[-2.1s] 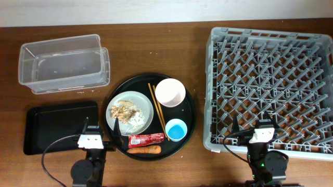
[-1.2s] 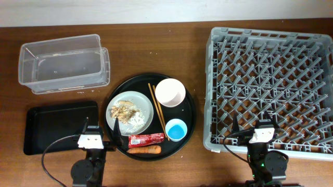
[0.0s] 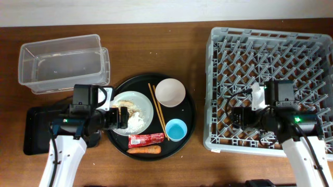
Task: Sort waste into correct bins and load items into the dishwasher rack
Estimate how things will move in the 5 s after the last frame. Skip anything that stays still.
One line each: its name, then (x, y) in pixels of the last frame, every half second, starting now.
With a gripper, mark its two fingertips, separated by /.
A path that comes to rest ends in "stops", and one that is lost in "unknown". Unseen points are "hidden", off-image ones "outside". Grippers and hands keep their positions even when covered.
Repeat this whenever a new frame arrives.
crumpled white napkin: (136, 120) hidden hidden hidden hidden (69, 59) (69, 59) (69, 59) (69, 59) (69, 59) hidden
red snack wrapper: (146, 140) (146, 140) (146, 140) (146, 140) (146, 140) (146, 140) (147, 138) (149, 136) (150, 133) (114, 71) (93, 63)
robot's left gripper: (103, 116)/(128, 116) (125, 119)/(143, 120) (131, 120)/(142, 120) (137, 117)/(137, 117) (94, 76)/(94, 76) (72, 70)/(88, 66) (124, 126)/(140, 125) (128, 145)/(143, 145) (137, 137)/(137, 137) (89, 62)/(89, 62) (78, 62)/(91, 58)

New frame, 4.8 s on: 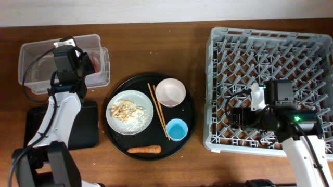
blue cup: (176, 130) (176, 130) (176, 130) (176, 130) (179, 122) (184, 104) (190, 85) (196, 88) (202, 91) (201, 90) (199, 90)
robot's left gripper: (73, 61)/(86, 56) (113, 90)/(125, 88) (153, 125)/(166, 128) (154, 120)/(166, 124) (163, 127)/(169, 130) (165, 102)/(165, 102) (183, 84)/(183, 84) (194, 91)/(194, 91) (197, 91)/(197, 91) stops
robot's right gripper: (230, 118)/(256, 118) (229, 118)/(256, 117) (229, 118)/(256, 118) (229, 118)/(256, 118) (229, 118)/(256, 118) (233, 105)/(260, 107) (202, 104)/(214, 86) (201, 105)/(209, 86) (201, 103)/(207, 87) (201, 102)/(206, 88) (202, 102)/(205, 90)

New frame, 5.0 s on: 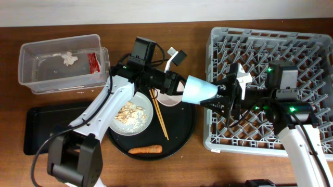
blue cup: (199, 90) (242, 97) (285, 104) (301, 110) (300, 115) (299, 120) (299, 121) (299, 121) hidden hidden (299, 121)
pale pink bowl: (170, 92) (170, 92) (170, 92) (170, 92) (170, 92) (170, 92) (170, 92) (171, 95) (211, 59) (259, 59) (306, 60)
robot's left gripper: (197, 91)/(197, 91) (178, 92)/(186, 93) (116, 98)/(129, 98) (115, 97)/(128, 97) (101, 99)/(116, 97) (85, 104)/(106, 96) stops
robot's right gripper: (202, 102)/(205, 90) (205, 101)/(211, 93) (264, 89)/(278, 92) (295, 110)/(312, 126) (271, 96)/(289, 112) (178, 84)/(195, 77) (181, 90)/(188, 88) (184, 92)/(184, 92) (229, 58)/(229, 58) outside (320, 61)/(321, 61)

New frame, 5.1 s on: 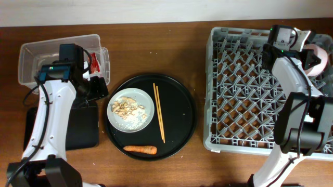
pale pink bowl: (315, 60) (303, 63) stops
wooden chopstick: (161, 114) (161, 114) (161, 114) (161, 114) (161, 114) (161, 114) (161, 114) (159, 115) (158, 116) (167, 116) (173, 116)
wooden chopstick: (158, 111) (158, 111) (158, 111) (158, 111) (158, 111) (158, 111) (158, 111) (157, 112) (156, 113) (164, 113) (169, 113)
grey plate with food scraps: (131, 110) (131, 110) (131, 110) (131, 110) (131, 110) (131, 110) (131, 110) (132, 109) (132, 109) (136, 109) (137, 109)
robot's right gripper: (319, 61)/(319, 61) (281, 81)/(293, 81) (207, 80)/(223, 81) (160, 110)/(172, 105) (161, 112)/(174, 109) (166, 113)/(179, 109) (164, 106)/(178, 104) (161, 111)/(176, 109) (158, 110)/(173, 107) (157, 114)/(171, 111) (167, 106)/(182, 103)

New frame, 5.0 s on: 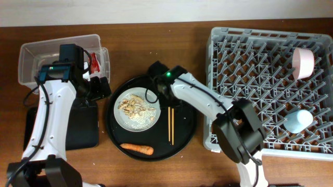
wooden chopstick: (173, 116) (175, 113) (188, 101) (207, 88) (213, 94) (214, 95) (214, 95) (214, 95) (214, 100) (213, 102) (213, 105)
wooden chopstick: (169, 113) (169, 113) (169, 114) (169, 114) (169, 114) (169, 114) (169, 114) (173, 115) (204, 104) (217, 102) (218, 97)
robot's right gripper: (167, 106)/(182, 103) (172, 107)/(187, 106) (177, 111)/(178, 111) (207, 82)/(207, 82) (210, 87)/(220, 88) (175, 98)/(185, 97) (164, 114)/(174, 112) (172, 114)/(172, 114) (209, 89)/(209, 89) (214, 98)/(223, 99) (214, 100)/(223, 100)

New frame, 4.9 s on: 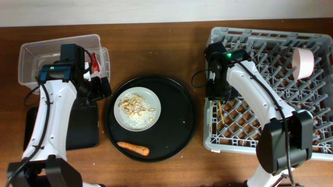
wooden chopstick: (218, 97) (218, 97) (218, 98) (217, 98) (216, 99) (215, 101) stops
robot's left gripper: (84, 103)/(109, 94) (84, 103)/(109, 94) (84, 103)/(109, 94) (84, 103)/(109, 94) (84, 103)/(109, 94) (84, 103)/(109, 94) (84, 103)/(109, 94) (87, 102)/(112, 93) (136, 96)/(160, 97) (154, 102)/(172, 104) (157, 109)/(162, 109)
robot's right gripper: (214, 99)/(223, 99) (216, 111)/(224, 111) (216, 111)/(218, 111) (218, 113)/(218, 113) (216, 111)/(216, 111) (216, 101)/(220, 101) (206, 99)/(230, 101) (205, 92)/(232, 93) (251, 97)/(278, 108) (247, 106)/(274, 116) (247, 106)/(274, 116)

